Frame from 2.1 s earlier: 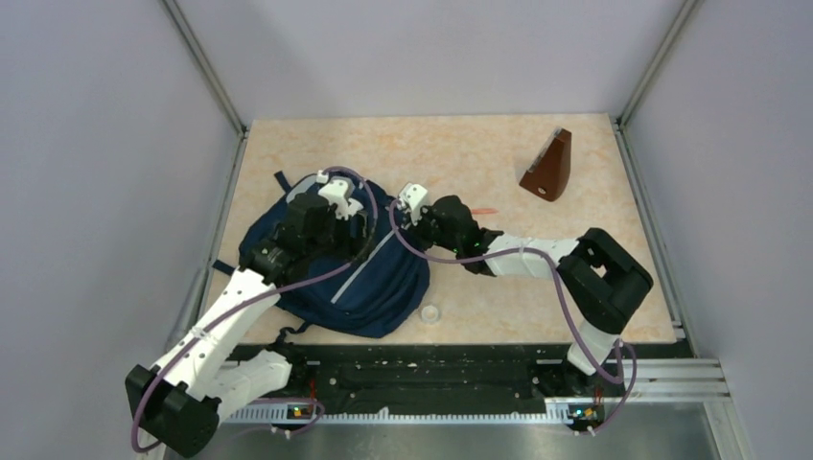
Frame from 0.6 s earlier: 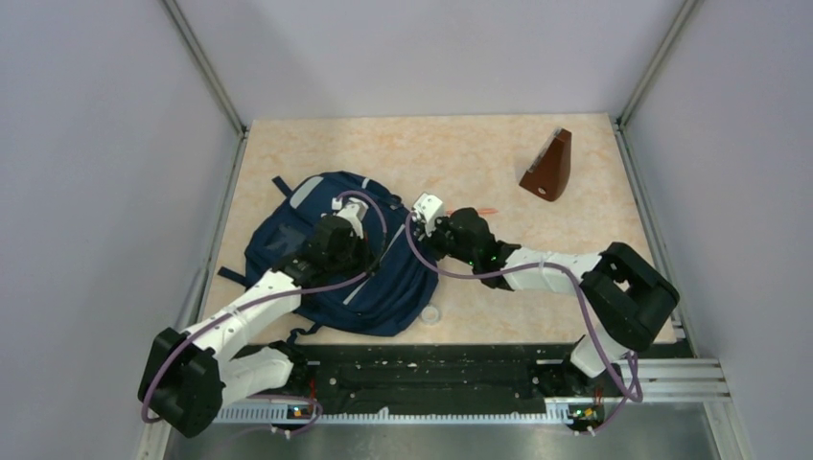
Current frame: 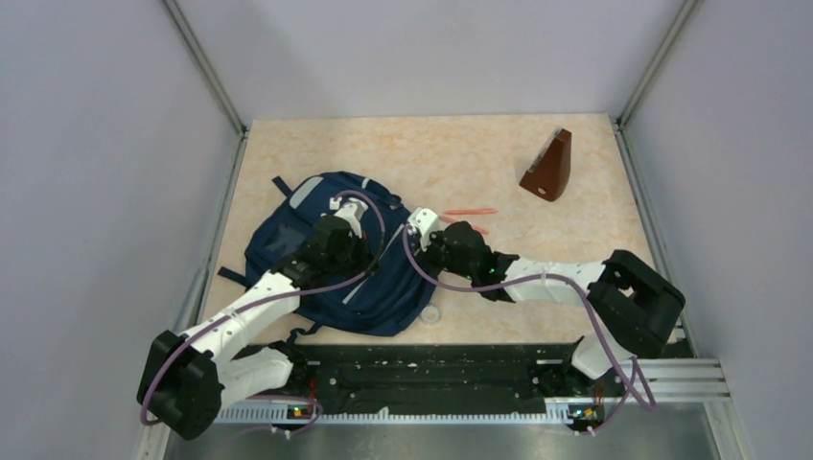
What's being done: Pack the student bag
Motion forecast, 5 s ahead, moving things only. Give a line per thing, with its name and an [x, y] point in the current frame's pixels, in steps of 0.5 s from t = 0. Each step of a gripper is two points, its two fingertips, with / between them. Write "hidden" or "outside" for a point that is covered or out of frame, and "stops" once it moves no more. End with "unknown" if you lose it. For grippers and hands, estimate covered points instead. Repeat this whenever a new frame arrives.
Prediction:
robot's left gripper: [379, 265]/[379, 265] [381, 264]/[381, 264] [383, 261]/[383, 261] [382, 258]/[382, 258] [381, 257]/[381, 257] [381, 258]/[381, 258] [385, 253]/[385, 253] [385, 248]/[385, 248] [383, 243]/[383, 243] [372, 233]/[372, 233] [373, 234]/[373, 234]
robot's right gripper: [410, 253]/[410, 252] [396, 276]/[396, 276] [375, 299]/[375, 299] [395, 277]/[402, 271] [389, 282]/[396, 278] [387, 284]/[388, 283] [373, 306]/[373, 306] [351, 306]/[352, 305] [345, 317]/[358, 301] [424, 265]/[444, 254] [450, 298]/[465, 293]

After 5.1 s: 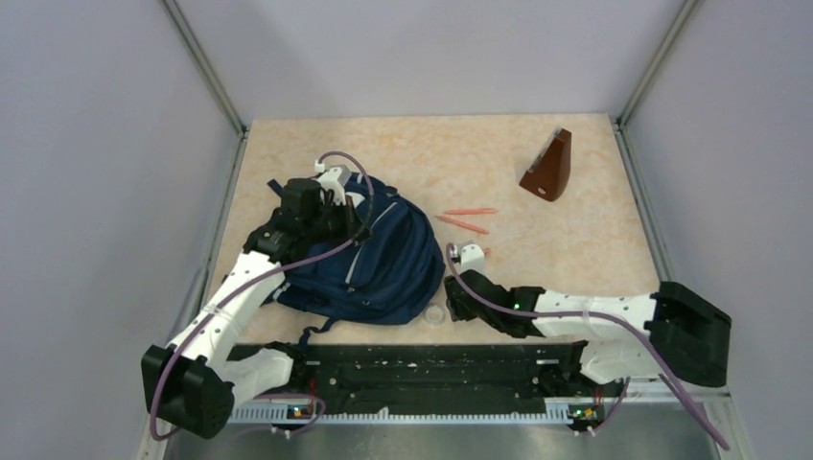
clear tape roll: [434, 314] hidden hidden hidden hidden [432, 240] [402, 235] [388, 231] stops
robot's right gripper: [448, 302]/[462, 296] [431, 311]/[445, 305] [437, 312]/[449, 307] [444, 309]/[448, 308] [483, 285]/[487, 285] [451, 239]/[454, 238] [403, 225]/[406, 224] [389, 217]/[393, 215] [385, 217]/[396, 212] [416, 222]/[433, 215] [489, 245]/[509, 245]

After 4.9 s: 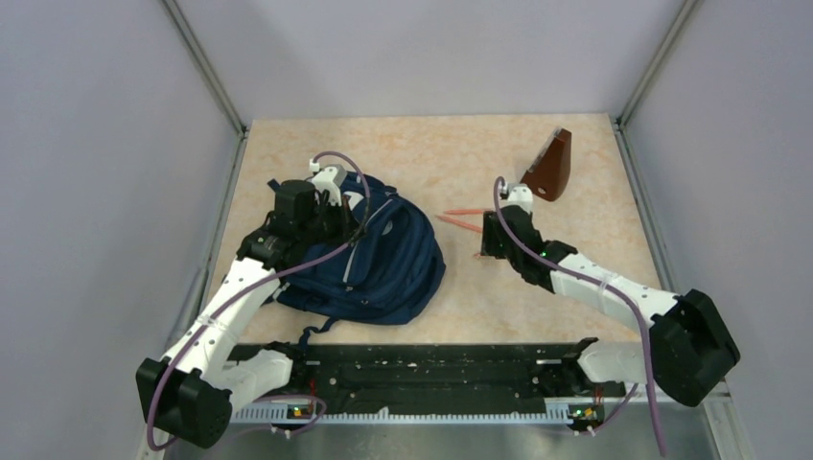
orange pen: [462, 224] [462, 224] [462, 224] [462, 224] [461, 232] [459, 240] [421, 252] [396, 253] hidden hidden hidden
robot's right gripper: [484, 238]/[505, 238] [485, 249]/[504, 249] [469, 227]/[488, 222] [463, 227]/[472, 223] [461, 231]/[462, 230] [468, 241]/[469, 241] [414, 266]/[415, 266] [397, 260]/[398, 260] [371, 239]/[372, 239] [358, 235]/[366, 237] [365, 235]/[379, 237]

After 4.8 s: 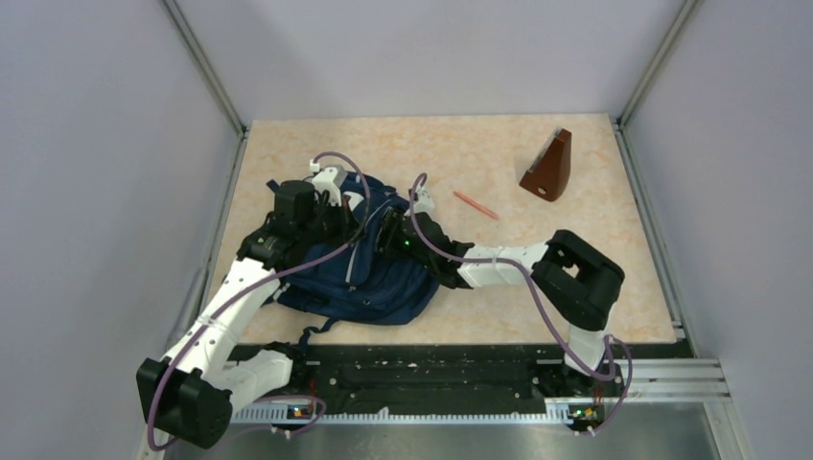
orange pen: [476, 205] [476, 205] [476, 205] [476, 205] [476, 205] [475, 207] [474, 208] [475, 210] [475, 218] [446, 245] [398, 267]
robot's right gripper: [360, 236]/[373, 239] [384, 237]/[400, 235] [452, 222]/[473, 219] [479, 215]/[499, 213] [476, 207]/[495, 204] [462, 218]/[478, 214] [467, 211]/[478, 208] [471, 205]/[473, 205] [481, 221]/[481, 221] [443, 243]/[443, 243] [395, 264]/[396, 264]

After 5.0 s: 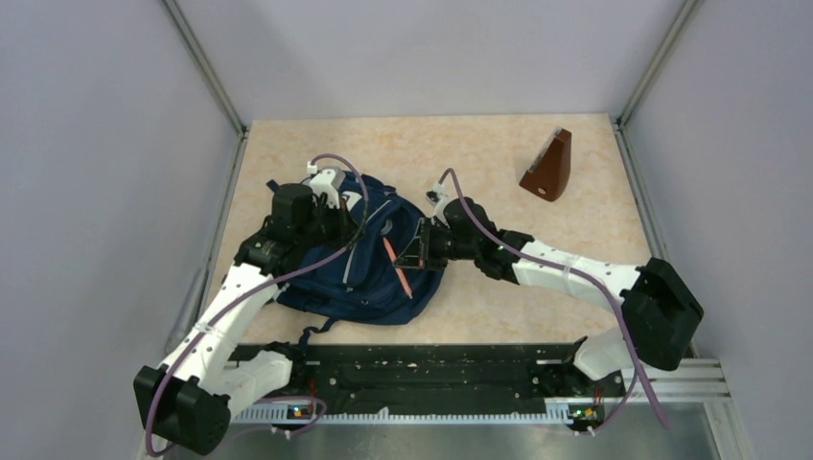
robot's left gripper: [364, 232]/[364, 232] [365, 233]/[365, 233] [366, 232]/[366, 232] [365, 232]/[365, 232] [380, 242]/[380, 242] [351, 231]/[380, 234] [336, 271]/[363, 263] [331, 272]/[359, 262] [344, 266]/[360, 259] [349, 266]/[365, 260] [353, 260]/[362, 256]
robot's right gripper: [395, 264]/[396, 264] [386, 249]/[387, 250] [365, 235]/[366, 235] [362, 238]/[376, 239] [409, 239]/[427, 237] [387, 277]/[406, 270] [377, 281]/[394, 275] [404, 250]/[404, 250] [409, 239]/[423, 235] [401, 263]/[417, 259] [383, 279]/[398, 275]

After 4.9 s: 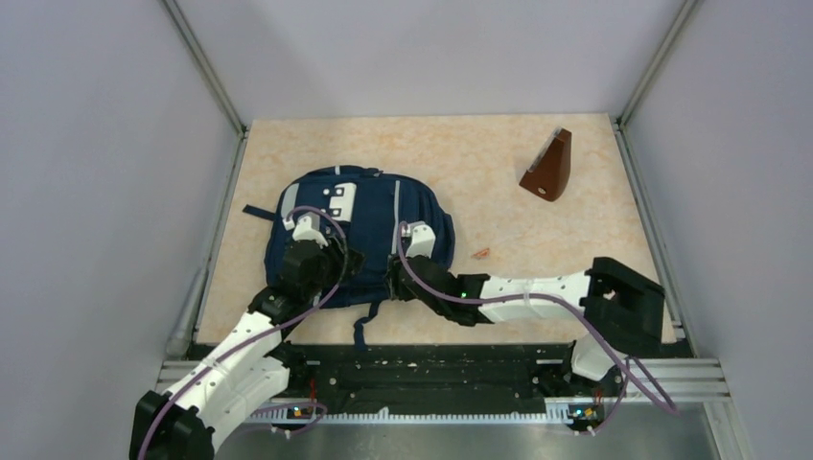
robot's left gripper: [352, 260]/[363, 256] [359, 256]/[359, 256] [360, 256]/[360, 256] [360, 255]/[360, 255] [357, 256]/[357, 256] [353, 257]/[353, 257] [345, 261]/[345, 261] [329, 263]/[337, 259] [352, 237]/[376, 235] [380, 246]/[402, 246] [381, 251]/[398, 251]
robot's right gripper: [385, 278]/[400, 274] [379, 275]/[399, 273] [394, 268]/[407, 268] [401, 268]/[403, 268] [410, 271]/[411, 270] [417, 265]/[417, 265] [420, 246]/[421, 246] [416, 234]/[417, 234] stops

